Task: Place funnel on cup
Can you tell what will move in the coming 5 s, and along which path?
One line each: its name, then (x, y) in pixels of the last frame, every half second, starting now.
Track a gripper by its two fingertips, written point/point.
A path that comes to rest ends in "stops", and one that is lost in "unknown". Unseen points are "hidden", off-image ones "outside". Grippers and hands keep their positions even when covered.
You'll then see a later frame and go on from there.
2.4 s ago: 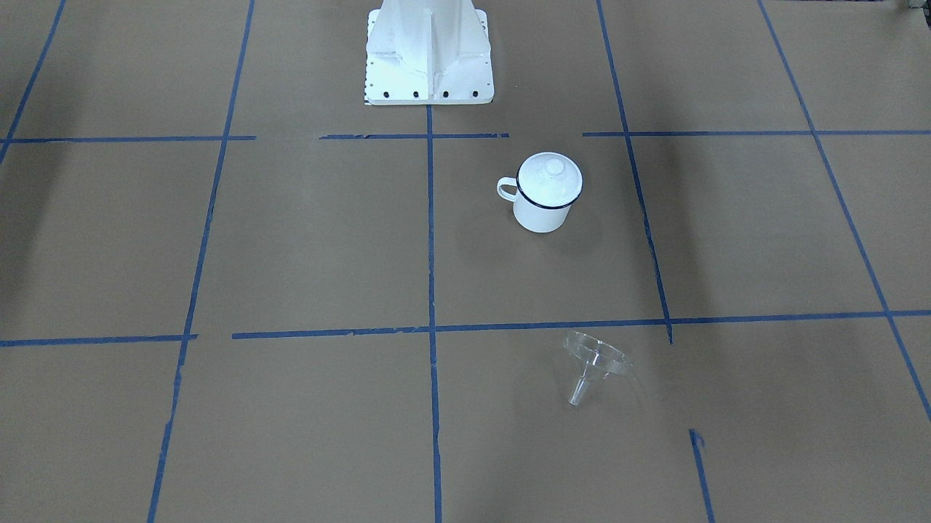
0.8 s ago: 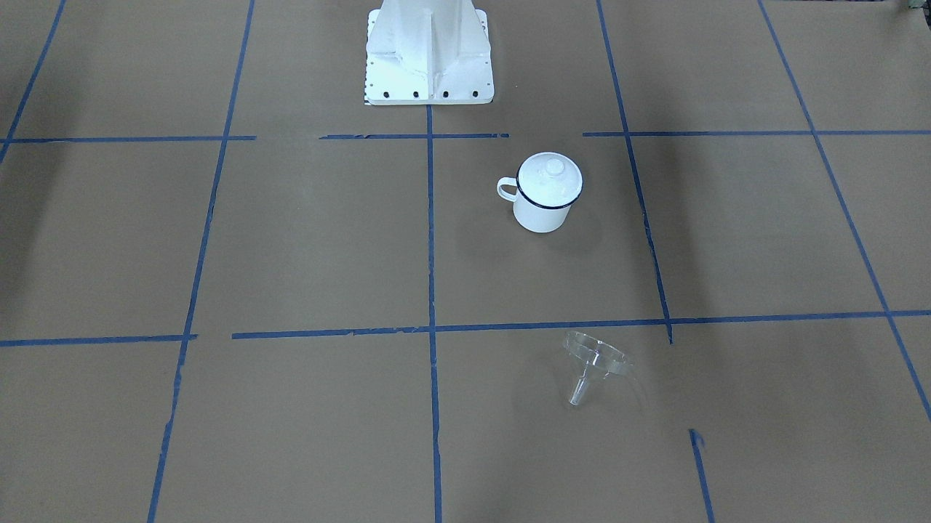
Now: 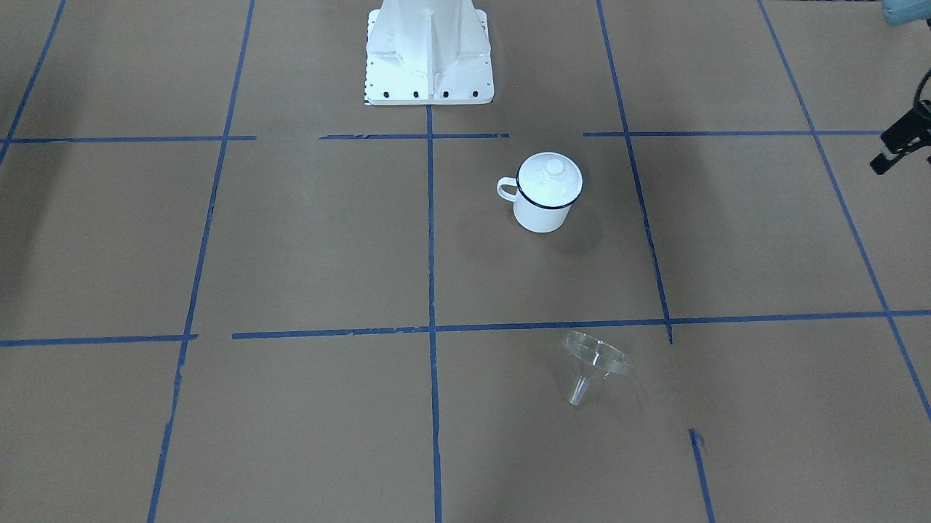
white round lid: (550, 179) (550, 179) (550, 179) (550, 179) (550, 179) (550, 179) (558, 175) (581, 166) (604, 157) (641, 153) (627, 162)
robot's left gripper: outside/(879, 170) (753, 171)/(705, 182) (631, 171)/(584, 186) (589, 169)/(546, 184) (575, 164)/(538, 178) (571, 164)/(538, 177) (562, 165)/(545, 172) (559, 159)/(541, 166) (597, 145)/(579, 151) (653, 138)/(636, 144) (646, 167)/(631, 173)

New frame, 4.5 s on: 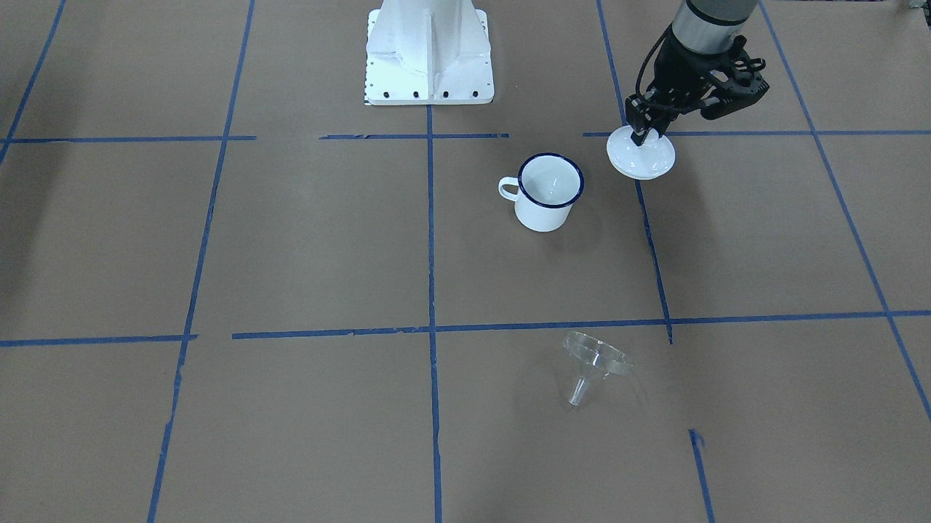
white round lid: (642, 153) (627, 162) (613, 171) (606, 176) stops
robot's left gripper: (653, 137)/(636, 144) (646, 167)/(631, 173) (621, 169)/(606, 175) (614, 164)/(599, 170) (616, 165)/(601, 172) (617, 167)/(602, 173) (625, 167)/(601, 178) (673, 176)/(634, 194) (691, 208)/(657, 231) (654, 278)/(642, 308) (624, 329)/(628, 358)

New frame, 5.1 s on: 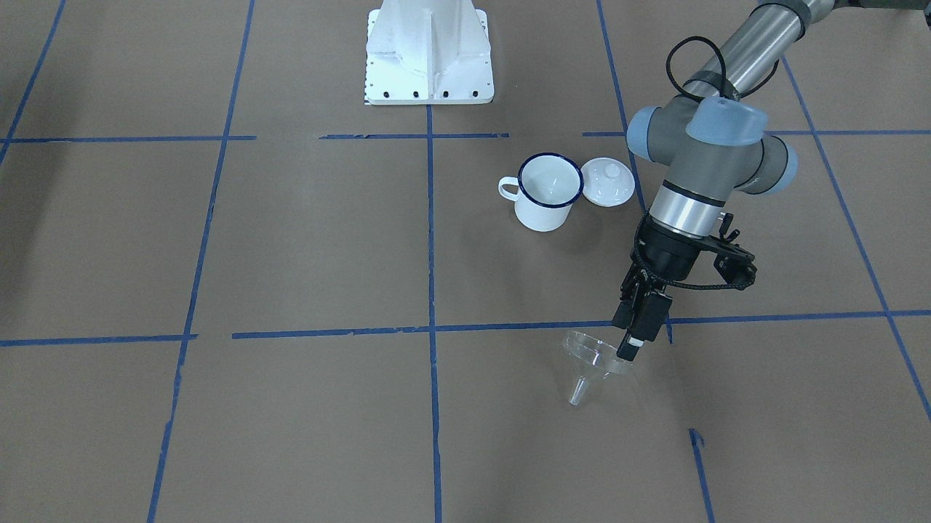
clear funnel: (595, 363) (595, 363) (595, 363) (595, 363) (596, 362) (596, 361) (596, 357) (592, 326) (589, 288) (592, 205) (567, 182)
robot's left gripper: (620, 330)/(625, 359) (613, 337)/(621, 364) (609, 352)/(615, 378) (604, 362)/(609, 384) (604, 370)/(606, 381) (604, 371)/(607, 382) (603, 373)/(603, 377) (602, 370)/(602, 372) (590, 307)/(590, 308) (582, 230)/(581, 232) (560, 192)/(558, 194)

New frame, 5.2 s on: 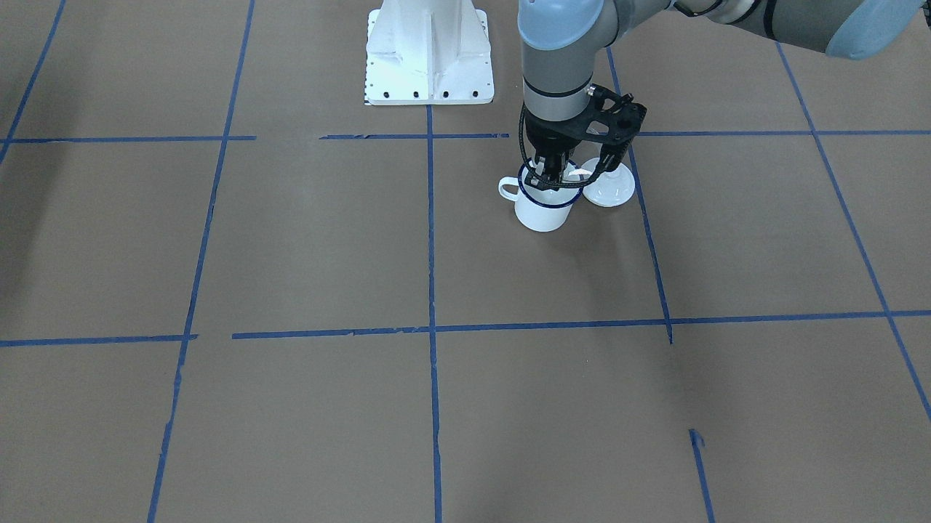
robot's left gripper: (555, 187)/(554, 188) (543, 183)/(542, 185) (537, 180)/(536, 182) (533, 185)/(532, 186) (537, 191)/(535, 193) (536, 193)/(534, 195) (534, 196)/(532, 198) (535, 197)/(533, 199) (534, 198)/(533, 199) (535, 198)/(533, 200) (547, 185)/(520, 208)

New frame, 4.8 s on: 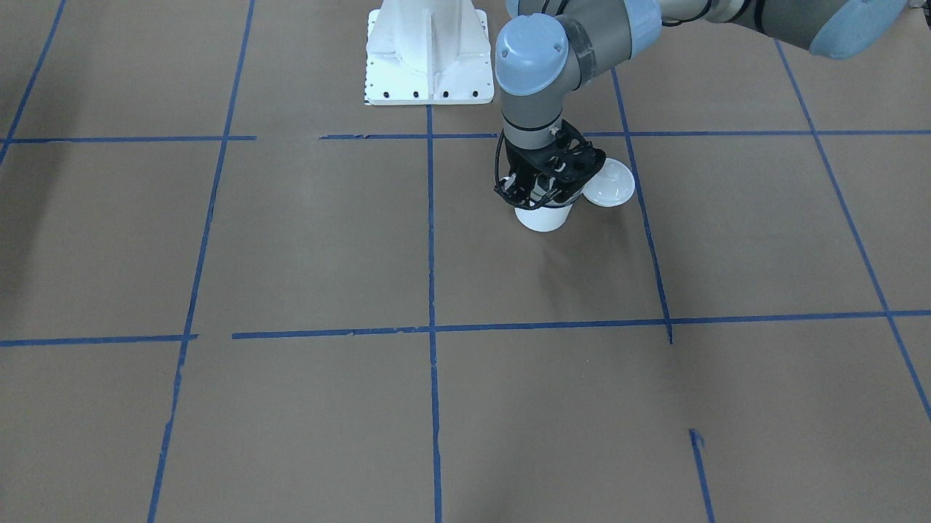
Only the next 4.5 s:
robot's left gripper: (540, 193)/(527, 204) (555, 180)/(518, 207) (630, 176)/(577, 198) (822, 194)/(755, 205) outside outside outside outside outside outside

